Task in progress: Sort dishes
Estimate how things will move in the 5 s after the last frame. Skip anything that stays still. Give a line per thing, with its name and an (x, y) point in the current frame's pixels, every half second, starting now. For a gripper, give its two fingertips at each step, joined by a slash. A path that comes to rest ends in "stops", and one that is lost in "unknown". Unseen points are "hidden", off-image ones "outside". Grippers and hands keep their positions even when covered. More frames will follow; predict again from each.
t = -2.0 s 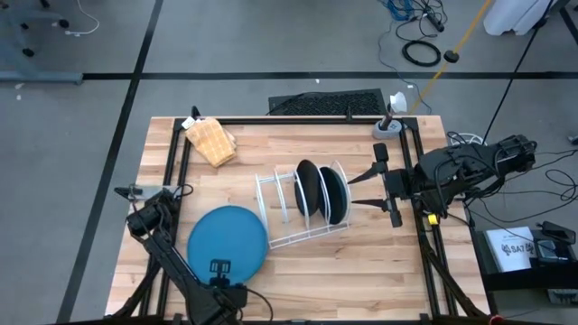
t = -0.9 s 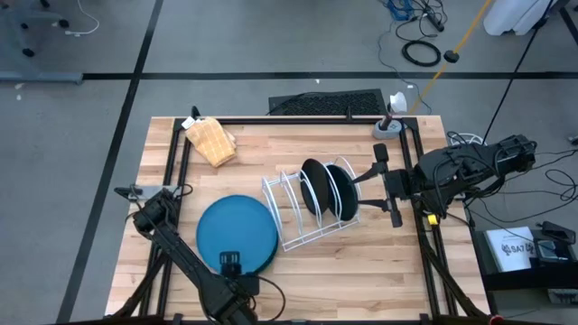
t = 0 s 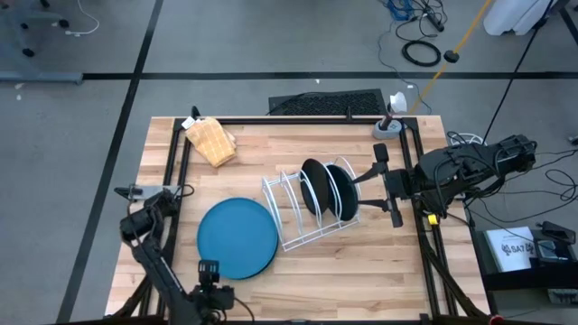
blue plate: (238, 238) (238, 238) (238, 238) (222, 235) (227, 230) (234, 210) (254, 187) (291, 172) (308, 165) (303, 172) (304, 183)
robot's left gripper: (215, 275)/(214, 288) (217, 272)/(216, 284) (217, 270)/(215, 279) (213, 273)/(212, 274) (220, 271)/(220, 271) (223, 260)/(223, 260) (240, 238)/(240, 239) (291, 225)/(292, 225) (328, 213)/(329, 214) (330, 211)/(331, 212) (329, 220)/(329, 220)
robot's right gripper: (353, 201)/(349, 185) (353, 201)/(349, 185) (353, 201)/(349, 184) (352, 201)/(349, 184) (352, 200)/(349, 183) (352, 200)/(349, 184) (354, 197)/(351, 180) (381, 174)/(379, 155) stops

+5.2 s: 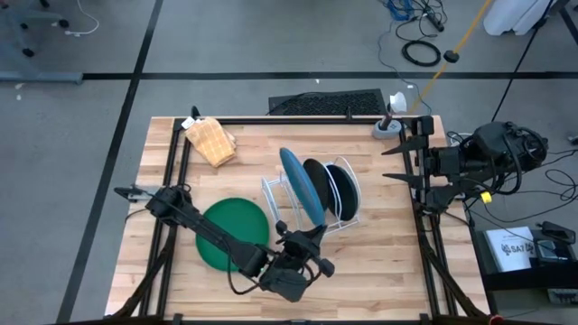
blue plate: (303, 188) (307, 190) (307, 199) (302, 194) stops
green plate: (233, 235) (233, 235) (233, 235) (233, 235) (233, 235) (233, 235) (233, 234) (236, 231) (228, 230) (236, 209) (249, 186)
robot's left gripper: (328, 224)/(328, 224) (328, 223)/(329, 224) (327, 222)/(332, 226) (322, 211)/(331, 222) (288, 263)/(292, 278) (256, 263)/(262, 274) (252, 261)/(257, 271) (253, 264)/(255, 269) (242, 264)/(243, 265) (245, 253)/(246, 254) (257, 218)/(258, 219)
robot's right gripper: (384, 174)/(382, 155) (383, 175)/(382, 157) (383, 176)/(382, 157) (380, 180)/(378, 162) (377, 186)/(374, 170) (369, 189)/(366, 173) stops

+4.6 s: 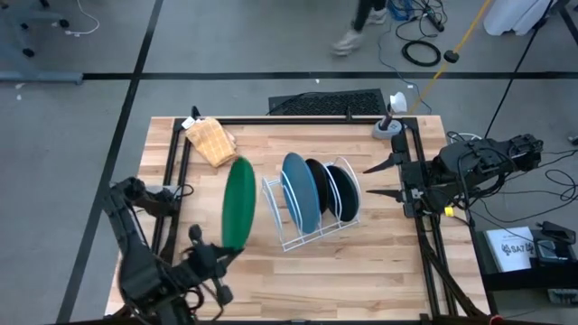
green plate: (238, 204) (252, 182) (280, 173) (294, 183) (289, 194) (291, 208) (292, 217) (279, 203) (283, 205) stops
robot's left gripper: (245, 247)/(246, 247) (263, 215)/(264, 215) (306, 219)/(307, 220) (316, 219)/(317, 220) (315, 225)/(316, 225) (309, 223)/(314, 226) (304, 218)/(316, 227) (303, 210)/(315, 220) (293, 205)/(306, 216) (263, 221)/(265, 223) (250, 205)/(250, 205)
robot's right gripper: (367, 190)/(364, 174) (366, 189)/(364, 172) (366, 189)/(364, 172) (366, 190)/(364, 173) (367, 190)/(364, 174) (367, 190)/(364, 174) (367, 190)/(364, 174) (367, 190)/(364, 174) (367, 191)/(364, 174) (365, 194)/(363, 183) (388, 181)/(388, 181)

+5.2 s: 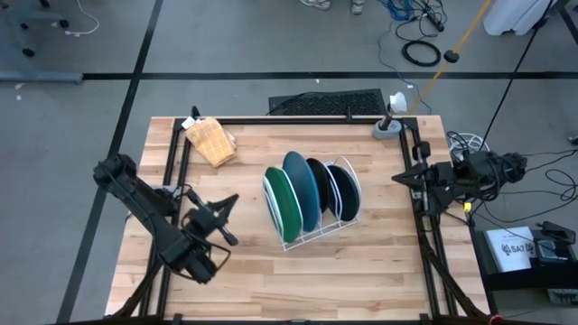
robot's left gripper: (240, 195)/(240, 196) (288, 230)/(288, 230) (259, 198)/(259, 198) (229, 187)/(229, 187) (227, 182)/(227, 182) (230, 182)/(230, 182) (232, 183)/(232, 183) (235, 186)/(235, 187) stops
robot's right gripper: (393, 179)/(393, 179) (393, 172)/(393, 172) (393, 171)/(393, 171) (386, 177)/(386, 177) (379, 190)/(379, 190) (370, 193)/(370, 193) stops

